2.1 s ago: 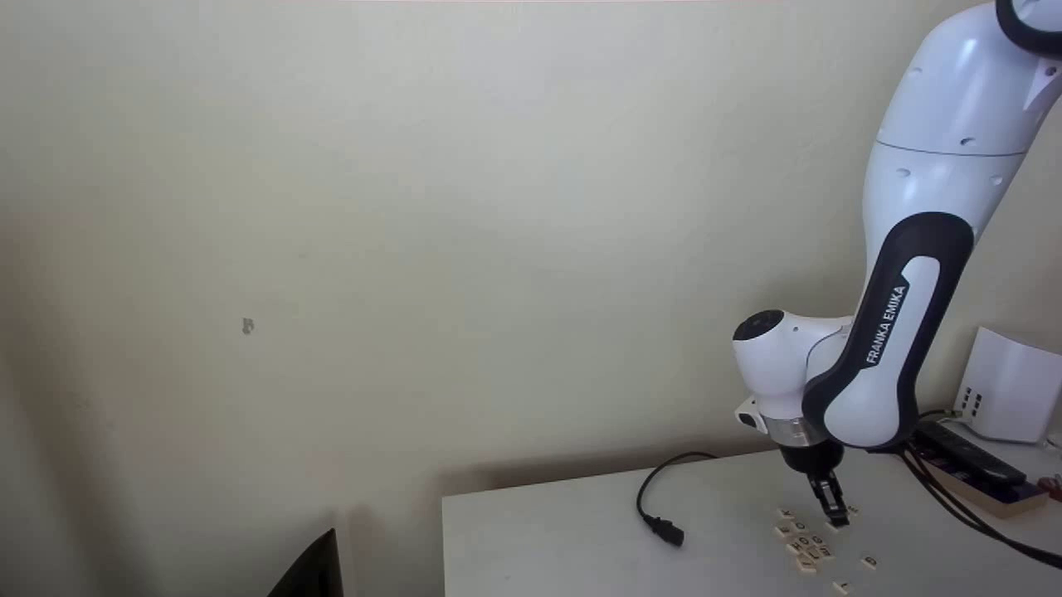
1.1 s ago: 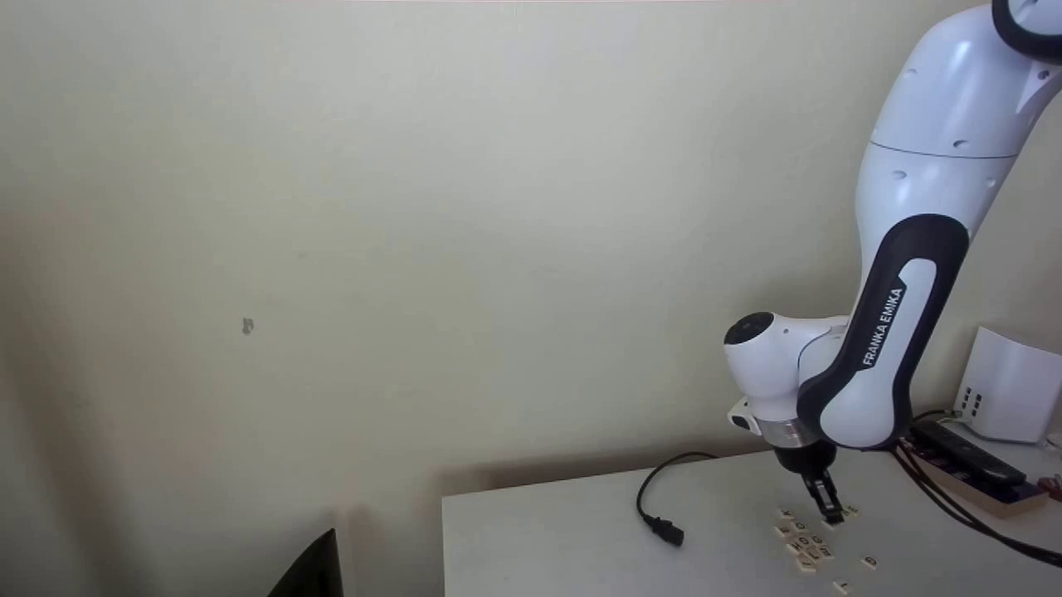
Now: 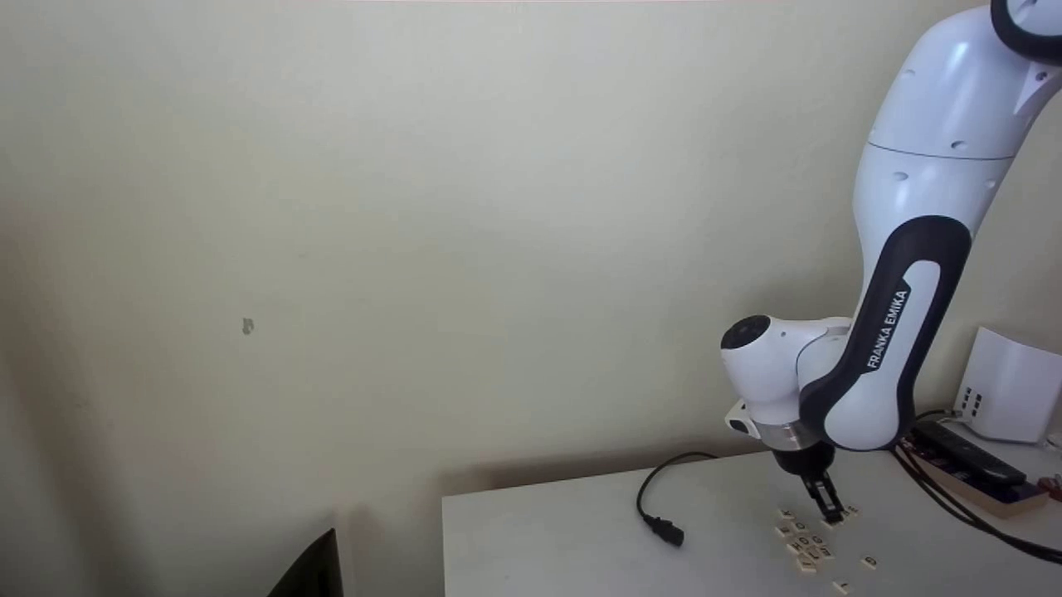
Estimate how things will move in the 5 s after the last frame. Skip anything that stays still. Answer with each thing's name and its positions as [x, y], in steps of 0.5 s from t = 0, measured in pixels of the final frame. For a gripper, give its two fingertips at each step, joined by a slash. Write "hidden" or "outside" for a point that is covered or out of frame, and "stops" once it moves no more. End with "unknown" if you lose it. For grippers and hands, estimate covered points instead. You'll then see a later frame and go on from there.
gripper: [834, 517]/[834, 518] [839, 518]/[839, 518] [841, 518]/[841, 518] [842, 517]/[842, 518] [845, 516]/[845, 517] [842, 510]/[843, 510] [844, 505]/[844, 506] [861, 497]/[861, 497] [877, 488]/[877, 488] [891, 478]/[891, 479] [900, 466]/[888, 477]

